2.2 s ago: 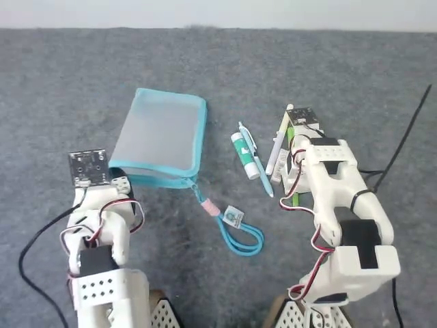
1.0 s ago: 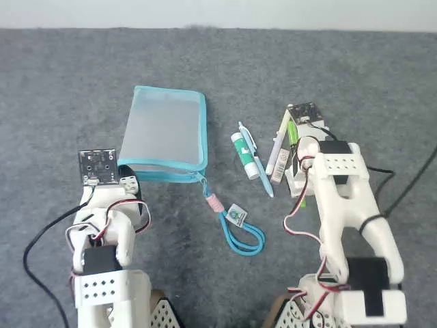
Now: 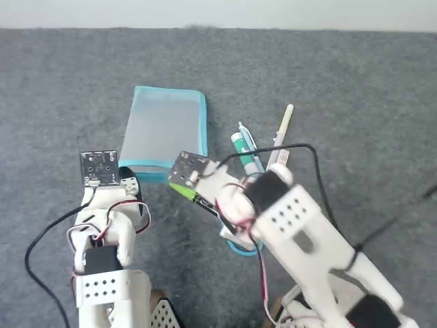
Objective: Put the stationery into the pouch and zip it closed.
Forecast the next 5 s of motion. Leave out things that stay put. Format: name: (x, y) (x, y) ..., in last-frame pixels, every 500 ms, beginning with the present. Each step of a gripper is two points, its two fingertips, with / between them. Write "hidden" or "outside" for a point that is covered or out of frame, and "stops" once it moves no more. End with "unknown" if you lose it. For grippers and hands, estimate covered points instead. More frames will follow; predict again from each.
blue mesh zipper pouch: (166, 136) (166, 136) (191, 133) (200, 137) (191, 139) (181, 141) stops
green and black highlighter: (208, 207) (203, 193) (213, 159) (213, 138) (216, 131) (206, 131) stops
small pink case with barcode: (280, 165) (280, 165) (280, 165) (280, 165) (280, 165) (280, 165) hidden hidden hidden hidden (299, 167)
yellow and lavender pen: (279, 139) (279, 139) (279, 139) hidden (279, 139) (279, 139) hidden hidden (269, 146) stops
light blue pen: (256, 159) (256, 159) hidden hidden (256, 159) (256, 159) (256, 159) (258, 160) (264, 163) stops
left gripper: (119, 168)/(125, 169) (119, 168)/(125, 169) (160, 170)/(166, 173) (160, 169)/(167, 173) (145, 167)/(152, 171) (135, 169)/(141, 172) stops
right gripper: (223, 222)/(229, 213) (210, 202)/(216, 195) (214, 165)/(221, 159) (217, 155)/(232, 148) (278, 142)/(298, 139) (265, 159)/(285, 154) (258, 165)/(279, 159) (261, 168)/(280, 163) (278, 172)/(297, 169) (289, 174)/(306, 171) (299, 170)/(316, 167)

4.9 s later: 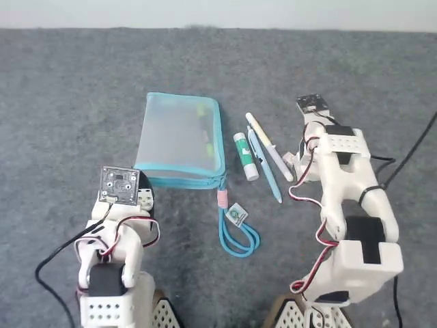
blue mesh zipper pouch: (181, 141) (181, 141) (181, 141) (181, 141) (181, 141) (181, 141) (181, 141) (183, 139) (184, 134) (186, 133) (190, 137)
small pink case with barcode: (299, 167) (299, 167) (298, 165) (298, 165) (299, 166) (287, 169) (239, 187) (203, 201) hidden hidden (220, 178)
left gripper: (135, 169)/(141, 172) (135, 169)/(141, 172) (135, 169)/(141, 172) (135, 169)/(141, 172) (135, 169)/(141, 172) (135, 169)/(141, 172) (135, 169)/(141, 172) (142, 169)/(149, 173) (154, 169)/(162, 173) (161, 170)/(168, 174) (165, 173)/(172, 178)
right gripper: (300, 171)/(317, 168) (293, 166)/(311, 161) (291, 169)/(307, 161) (293, 172)/(307, 164) (296, 174)/(307, 167) (288, 183)/(298, 176) (245, 202)/(253, 194) (207, 198)/(214, 190) (200, 177)/(208, 169) (207, 168)/(217, 160) (221, 160)/(236, 151)

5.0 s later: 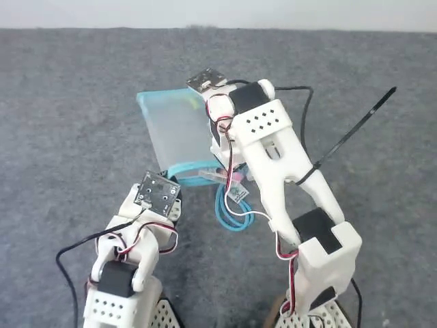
blue mesh zipper pouch: (190, 137) (190, 137) (190, 137) (190, 137) (190, 137) (186, 136) (179, 136) stops
small pink case with barcode: (220, 178) (220, 178) (220, 178) (219, 179) hidden hidden (195, 130) (193, 126) (192, 124) (190, 122) (189, 119)
left gripper: (165, 173)/(172, 178) (165, 173)/(172, 178) (165, 173)/(172, 178) (165, 173)/(172, 178) (165, 173)/(172, 178) (153, 171)/(160, 175) (137, 167)/(144, 171) stops
right gripper: (221, 160)/(236, 150) (220, 166)/(235, 157) (230, 186)/(244, 174) (227, 193)/(240, 182) (215, 189)/(227, 178) (234, 187)/(248, 178) (267, 189)/(283, 182) (267, 191)/(283, 184) (270, 190)/(286, 182) (270, 181)/(286, 173) (273, 170)/(285, 163)

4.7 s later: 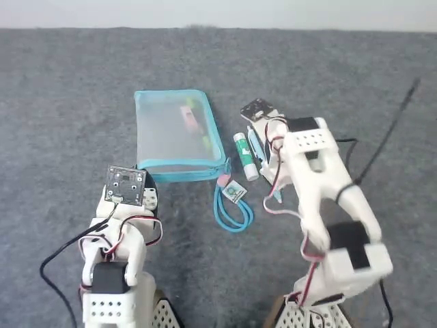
blue mesh zipper pouch: (179, 136) (179, 136) (179, 136) (179, 136) (179, 136) (172, 133) (167, 131) stops
green and black highlighter: (199, 124) (199, 124) (199, 124) (199, 124) (199, 124) (192, 119) (185, 116) stops
small pink case with barcode: (190, 121) (189, 118) (187, 113) (186, 110) (186, 110) (178, 108) (169, 105) (167, 105) stops
yellow and lavender pen: (270, 147) (270, 147) (278, 146) (241, 171) (233, 198) (214, 170) (200, 151) (191, 141) (184, 133) stops
right gripper: (269, 176)/(285, 167) (275, 167)/(285, 161) (285, 163)/(293, 157) (261, 198)/(269, 191) (256, 219)/(263, 211) (233, 188)/(239, 180) (228, 172)/(237, 164) (239, 171)/(252, 164) (249, 171)/(266, 164) (254, 174)/(271, 166) (266, 175)/(277, 170)

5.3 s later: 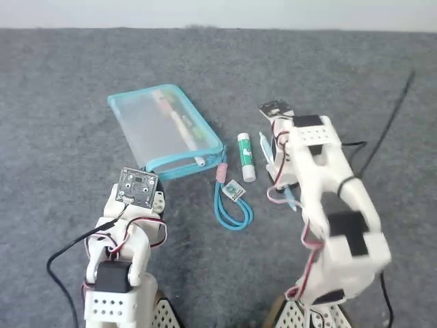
blue mesh zipper pouch: (166, 131) (177, 136) (182, 137) (183, 137) (183, 137) (183, 137) (183, 137) (199, 141) (206, 142) (206, 142) (203, 141)
green and black highlighter: (184, 116) (198, 120) (203, 120) (204, 120) (204, 120) (204, 120) (204, 120) (222, 124) hidden hidden hidden
small pink case with barcode: (165, 105) (180, 108) (186, 108) (187, 108) (187, 108) (187, 108) (187, 108) (205, 111) hidden hidden hidden
yellow and lavender pen: (184, 133) (178, 144) (181, 146) (182, 146) (182, 146) (182, 146) (182, 146) (198, 151) (203, 152) hidden hidden
light blue pen: (277, 171) (248, 181) (235, 200) (236, 205) (237, 206) (238, 205) (236, 206) (234, 195) (230, 172) (219, 170) (214, 167)
left gripper: (144, 169)/(152, 173) (153, 173)/(160, 177) (156, 174)/(162, 178) (156, 174)/(163, 178) (156, 174)/(163, 178) (156, 174)/(163, 178) (156, 174)/(163, 178) (168, 176)/(175, 181) (171, 176)/(178, 181) (170, 176)/(177, 181) (164, 174)/(171, 178)
right gripper: (276, 179)/(285, 175) (258, 202)/(267, 196) (243, 216)/(251, 209) (241, 219)/(249, 212) (242, 219)/(250, 212) (242, 217)/(249, 210) (239, 215)/(247, 209) (237, 205)/(244, 198) (230, 181)/(239, 173) (214, 179)/(228, 169) (244, 189)/(258, 181)

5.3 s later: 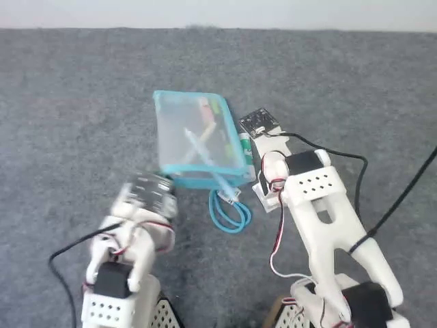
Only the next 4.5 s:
blue mesh zipper pouch: (201, 140) (195, 140) (171, 141) (188, 146) (171, 143) (168, 143) (168, 143) (171, 141) (188, 138) (200, 137)
green and black highlighter: (223, 128) (223, 130) (197, 129) (217, 136) (201, 132) (197, 131) (197, 131) (198, 129) (211, 126) (221, 124)
small pink case with barcode: (207, 113) (208, 115) (180, 115) (201, 119) (182, 117) (179, 117) (178, 116) (179, 115) (190, 114) (198, 113)
yellow and lavender pen: (196, 148) (193, 147) (168, 142) (193, 144) (174, 141) (172, 139) (172, 139) (173, 138) (189, 139) (200, 139)
light blue pen: (211, 165) (203, 164) (169, 153) (204, 148) (187, 142) (184, 141) (184, 141) (186, 139) (202, 136) (213, 134)
green and white glue stick: (247, 157) (247, 157) (247, 157) (247, 157) hidden hidden hidden (251, 163) (231, 192) (217, 213)
left gripper: (160, 173)/(167, 177) (150, 170)/(156, 174) (127, 168)/(134, 171) (140, 171)/(146, 174) (124, 169)/(130, 172) (122, 169)/(128, 172) (122, 169)/(128, 172) (125, 168)/(131, 171) (150, 170)/(157, 174) (169, 172)/(175, 177)
right gripper: (262, 195)/(277, 188) (254, 198)/(269, 190) (253, 198)/(268, 190) (250, 197)/(265, 188) (238, 194)/(253, 185) (231, 180)/(247, 171) (241, 169)/(256, 162) (247, 171)/(260, 165) (235, 203)/(245, 194) (225, 226)/(234, 215)

